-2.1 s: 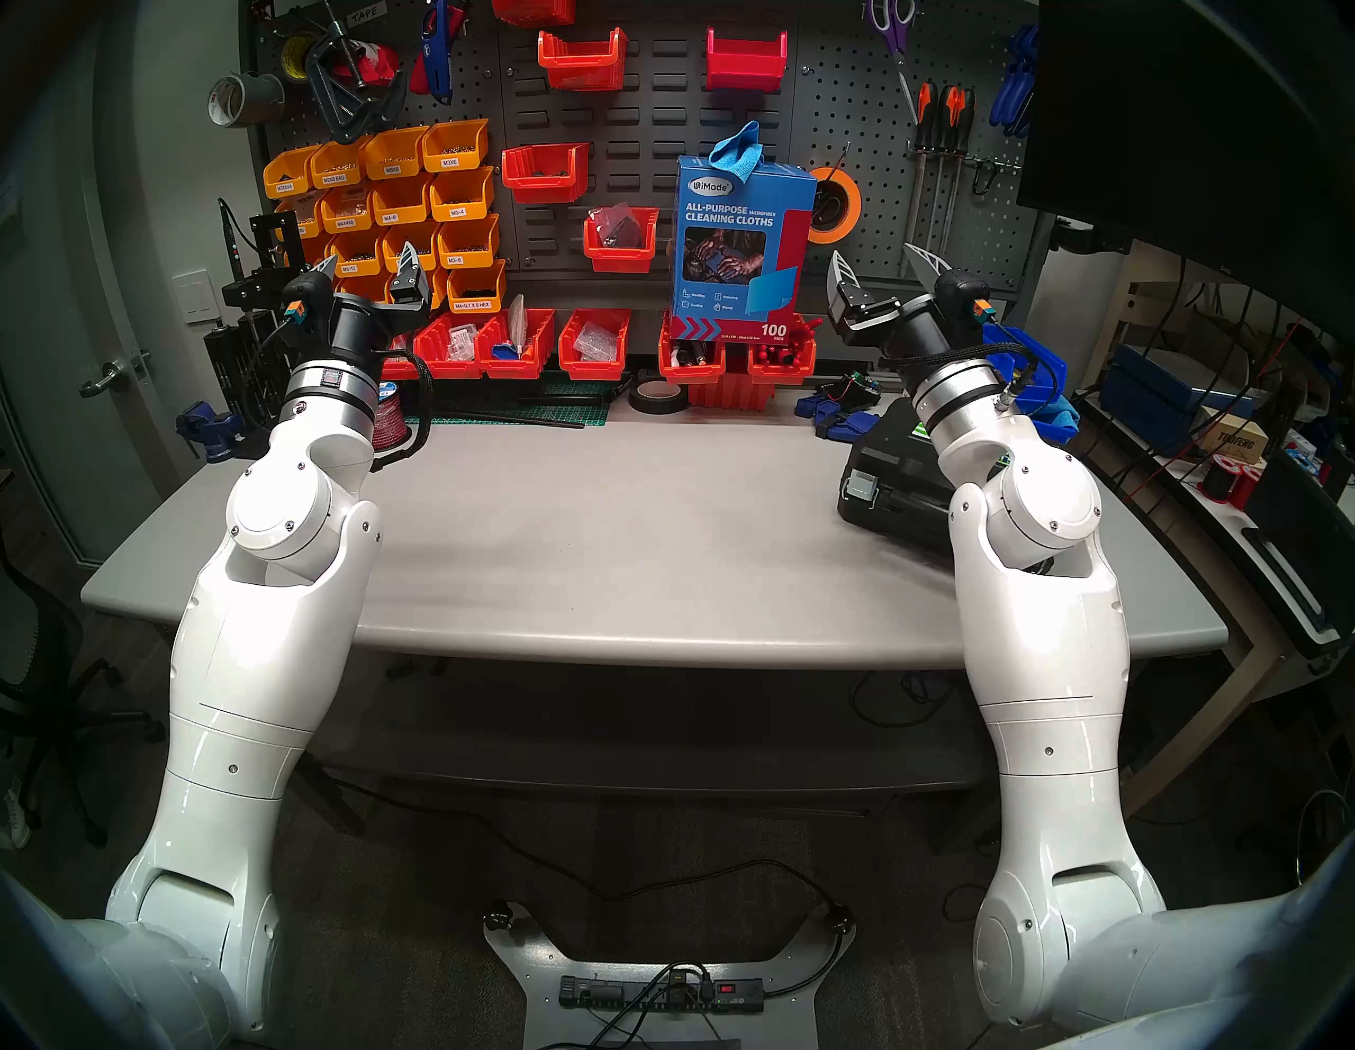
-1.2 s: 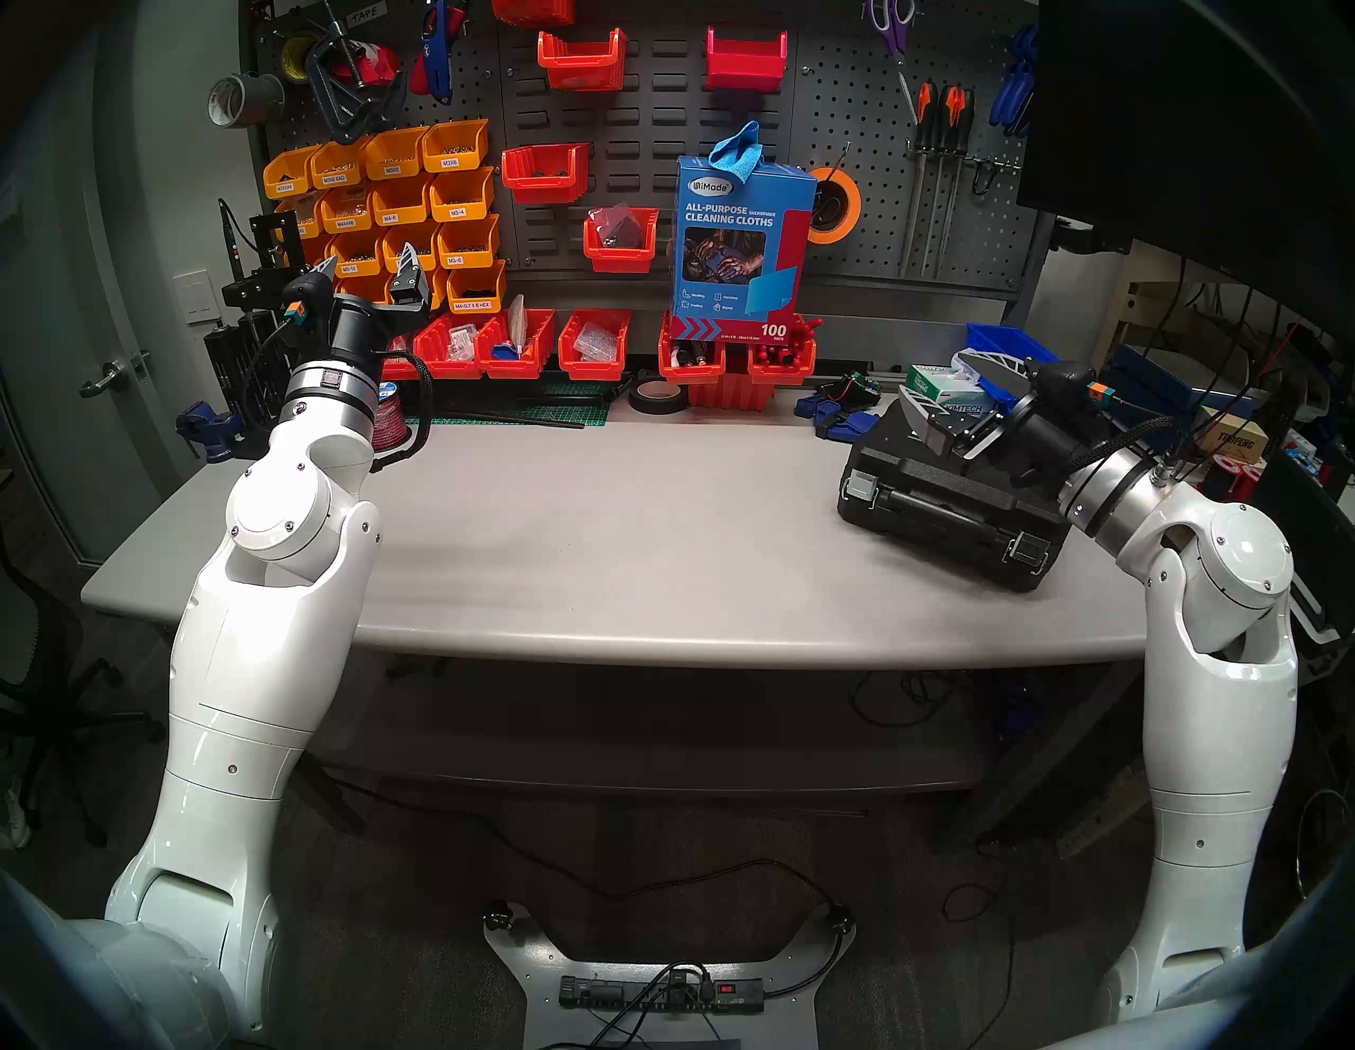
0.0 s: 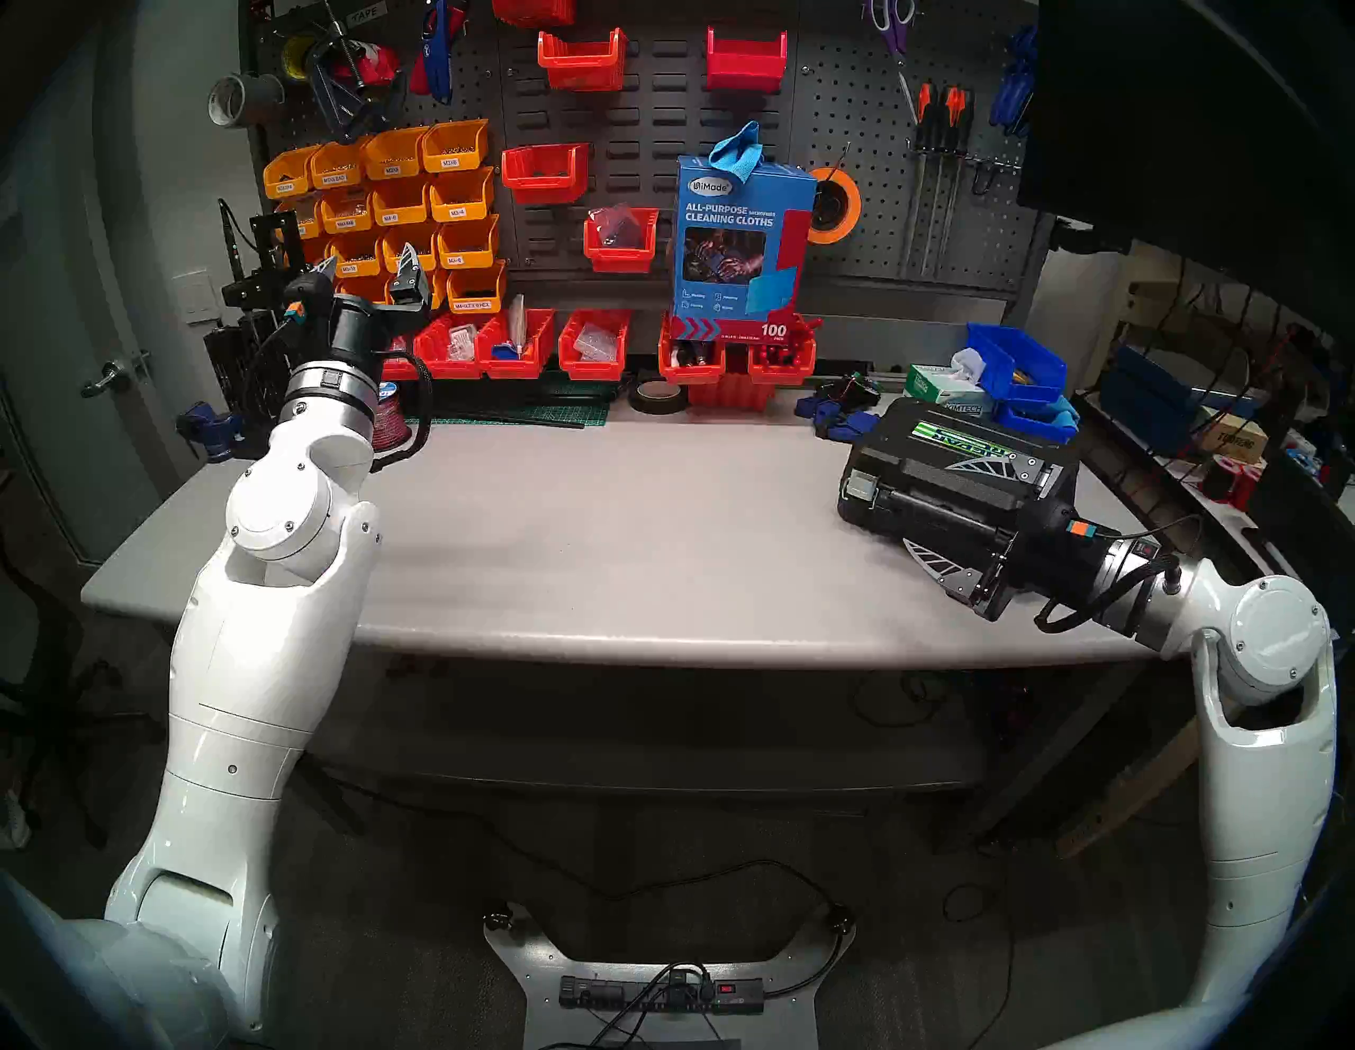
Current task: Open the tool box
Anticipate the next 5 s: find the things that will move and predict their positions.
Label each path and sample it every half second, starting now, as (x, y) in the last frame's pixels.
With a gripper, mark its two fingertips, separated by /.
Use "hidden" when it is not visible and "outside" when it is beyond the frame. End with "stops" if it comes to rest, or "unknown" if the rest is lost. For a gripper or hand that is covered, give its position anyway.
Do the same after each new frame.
black plastic tool box: (957, 491) (957, 491) (957, 491) (957, 491) (955, 489) (953, 485) (953, 485) (953, 485) (953, 485) (951, 484) (931, 482)
robot's right gripper: (987, 484)/(945, 553) (980, 505)/(943, 576) (995, 513)/(958, 582) (979, 508)/(941, 575) (965, 508)/(936, 563) (913, 519)/(912, 521) (916, 503)/(915, 504) (954, 482)/(919, 550) (977, 498)/(947, 561) (976, 503)/(950, 570) (944, 531)/(942, 536)

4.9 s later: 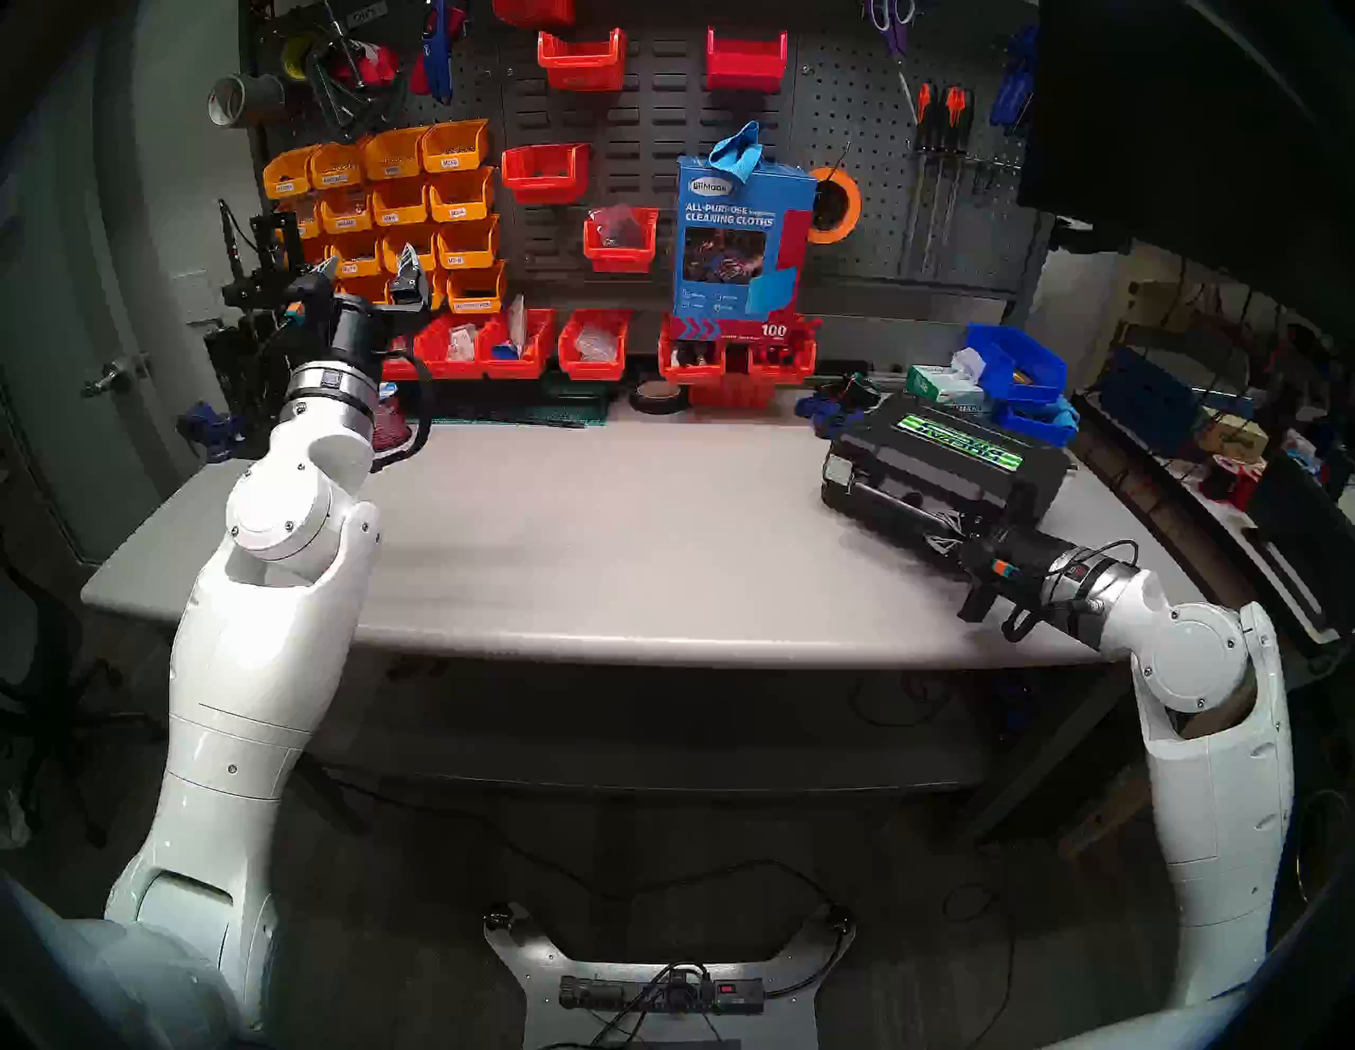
black plastic tool box: (944, 481) (880, 486) (815, 491) (745, 481) (699, 474) (690, 481) (705, 478) stops
robot's right gripper: (953, 530)/(951, 535) (901, 548)/(899, 553) (839, 556)/(838, 559) (777, 541)/(777, 544) (737, 524)/(736, 526) (738, 539)/(738, 541) (766, 528)/(766, 530) (781, 471)/(767, 545) (865, 409)/(838, 487) (884, 433)/(856, 510) (864, 460)/(845, 532)

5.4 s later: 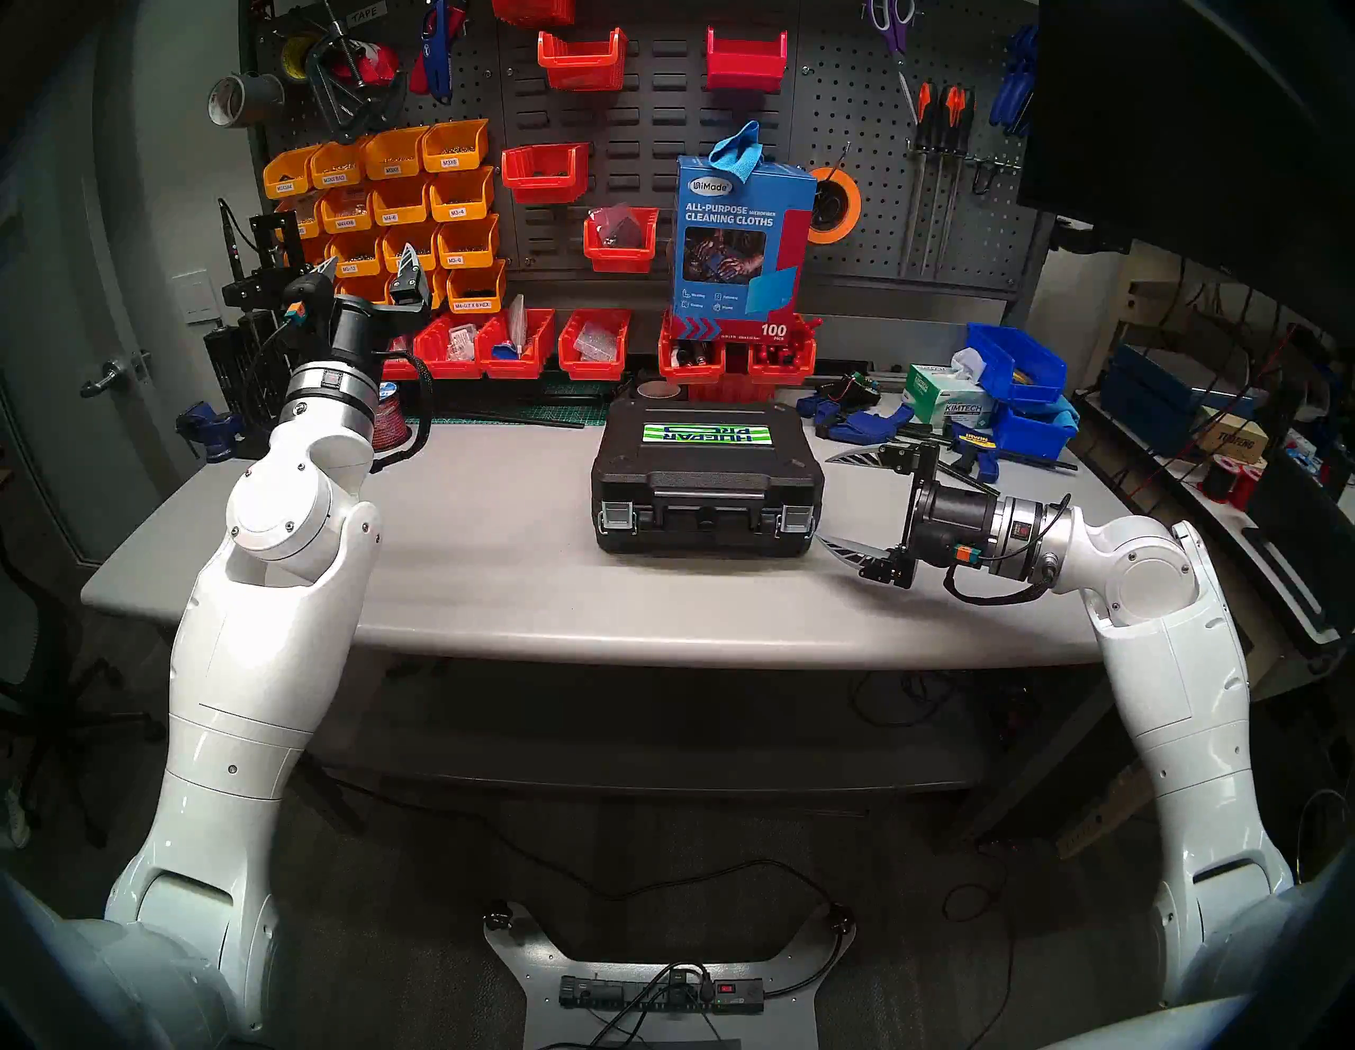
robot's right gripper: (866, 469)/(854, 540) (851, 478)/(844, 549) (831, 477)/(826, 549) (839, 501)/(835, 557) (835, 509)/(833, 564) (831, 534)/(831, 546) (848, 537)/(848, 548) (861, 488)/(848, 556) (870, 459)/(845, 524) (902, 437)/(867, 495) (957, 410)/(918, 464)

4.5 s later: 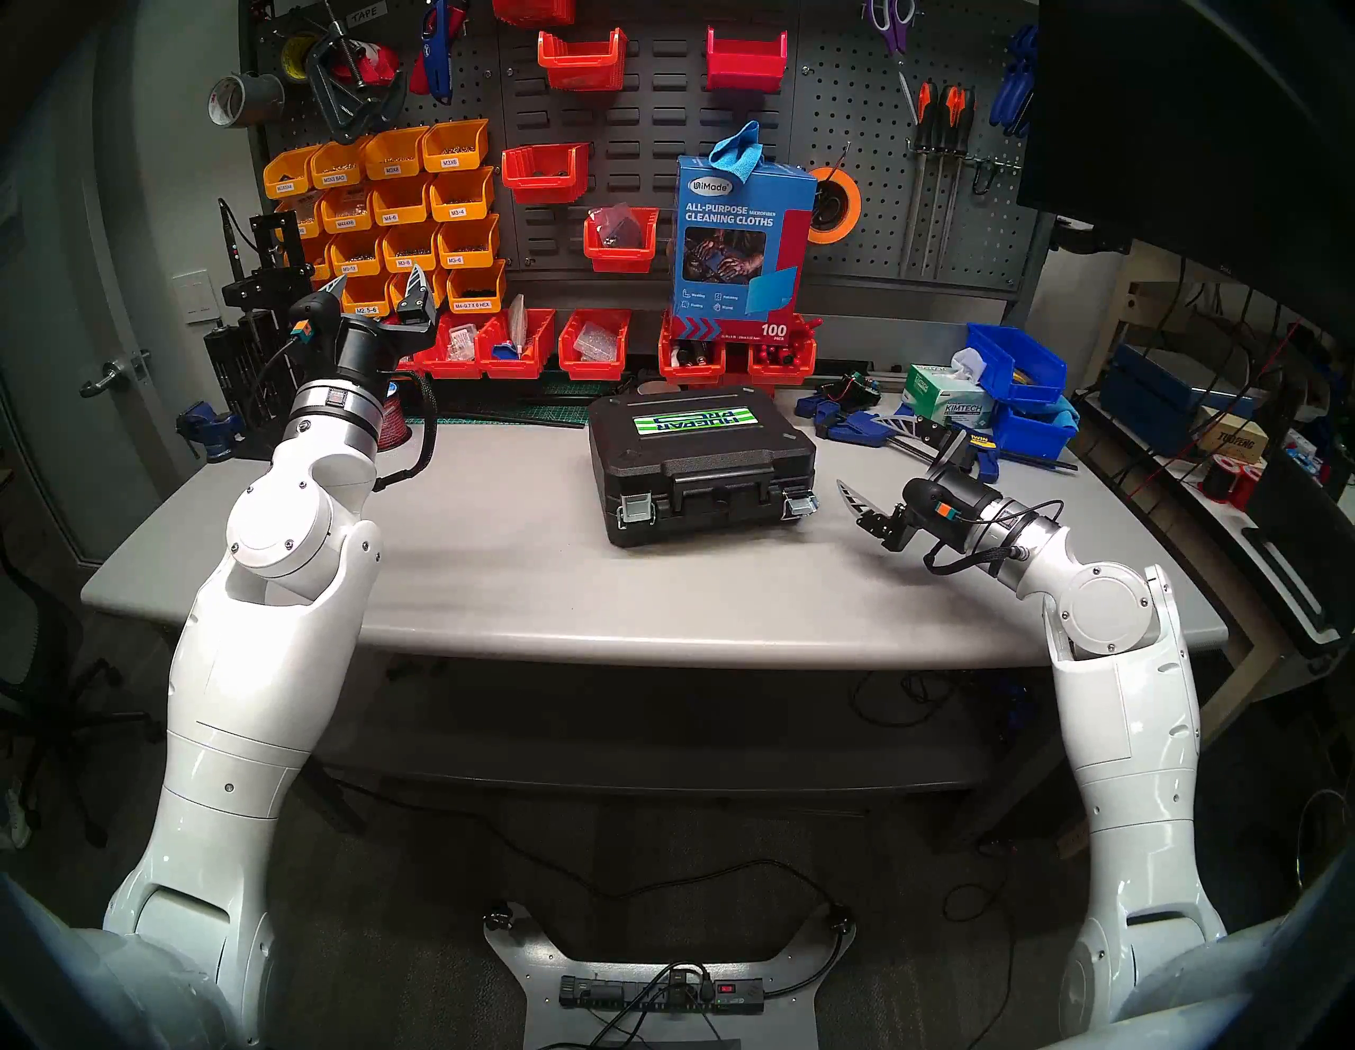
robot's left gripper: (334, 295)/(407, 286) (334, 295)/(407, 286) (389, 289)/(463, 296) (440, 315)/(507, 345) (513, 374)/(568, 428) (546, 414)/(591, 484) (541, 449)/(577, 524) (548, 444)/(584, 510) (568, 440)/(596, 516) (562, 464)/(582, 542) (588, 469)/(603, 547)
robot's right gripper: (902, 437)/(867, 495) (957, 410)/(918, 464) (992, 402)/(951, 453) stops

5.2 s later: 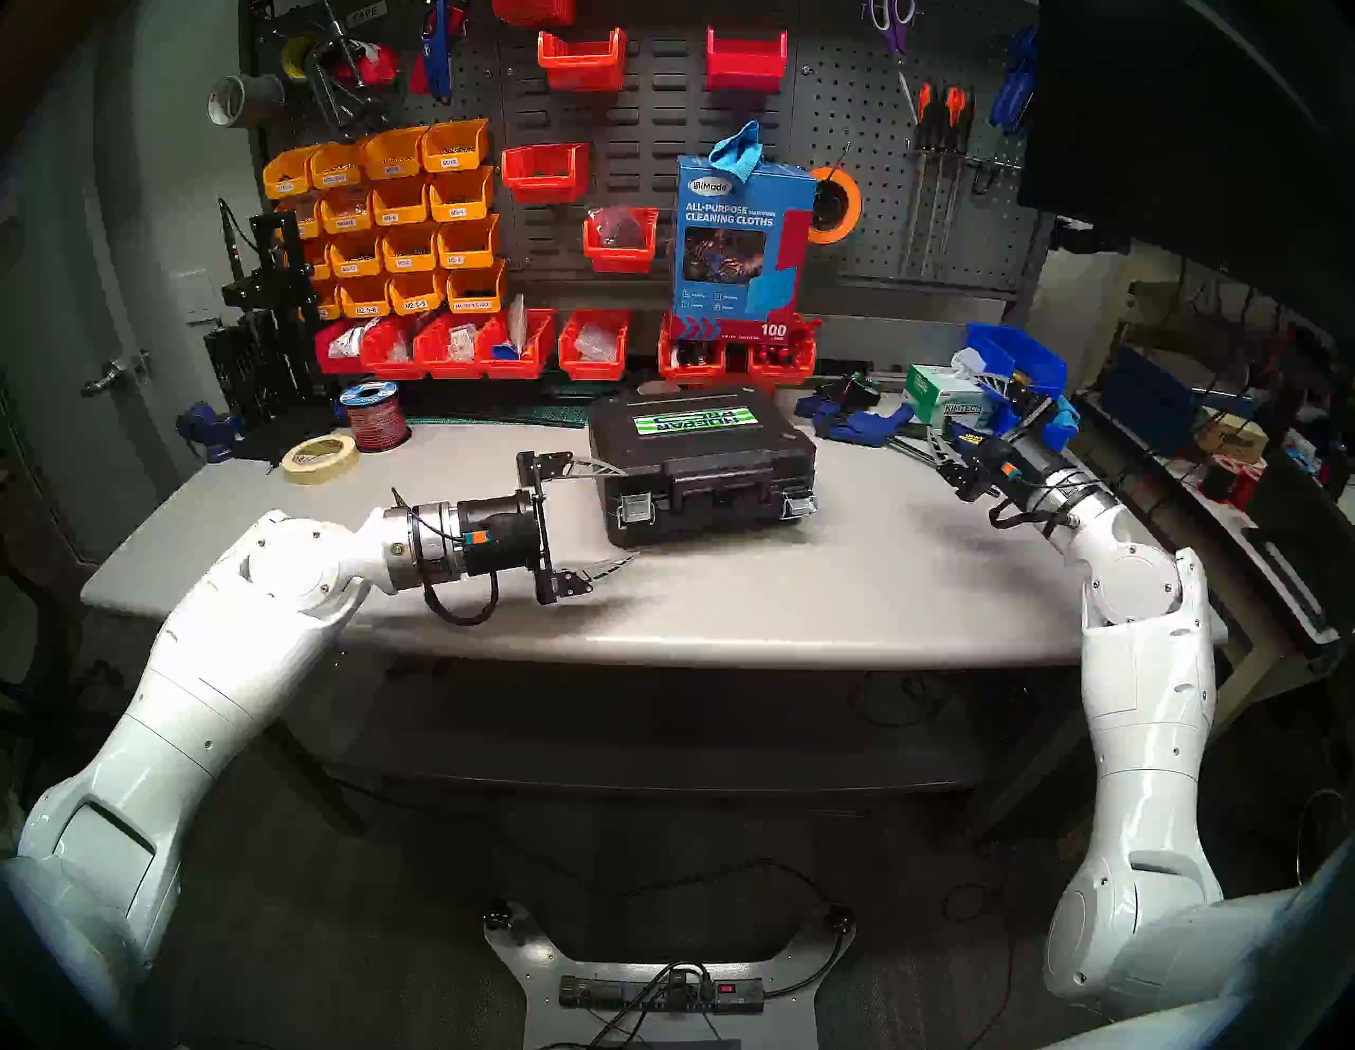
robot's left gripper: (589, 476)/(600, 553) (585, 474)/(596, 547) (598, 470)/(608, 543) (598, 490)/(606, 562) (602, 495)/(609, 545) (606, 521)/(607, 524) (598, 464)/(613, 540) (619, 430)/(644, 502) (658, 435)/(681, 510) (659, 449)/(680, 523) (661, 463)/(680, 533)

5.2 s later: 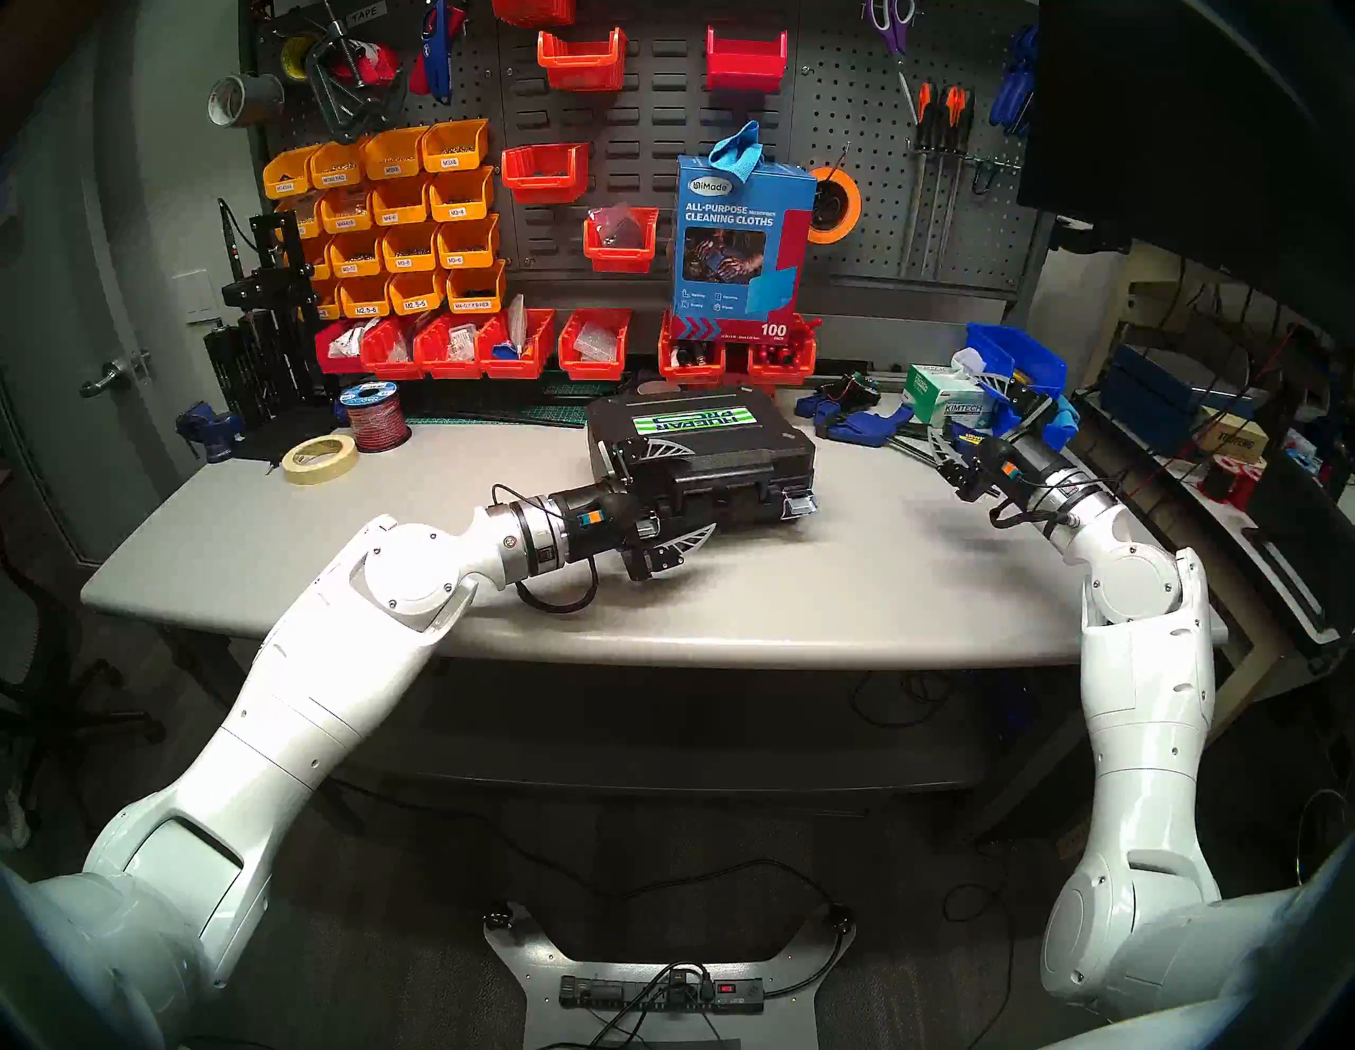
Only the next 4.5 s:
black plastic tool box: (701, 466) (699, 463) (699, 461) (700, 468) (701, 461) (698, 434) (686, 411) (676, 443) (666, 476) (661, 495)
robot's left gripper: (663, 459)/(682, 529) (667, 460)/(686, 530) (677, 488)/(684, 516) (678, 489)/(681, 500) (687, 434)/(691, 446) (650, 298)/(657, 306) (573, 230)/(580, 234) (485, 238)/(487, 238) (449, 270)/(451, 269) (420, 252)/(453, 247)

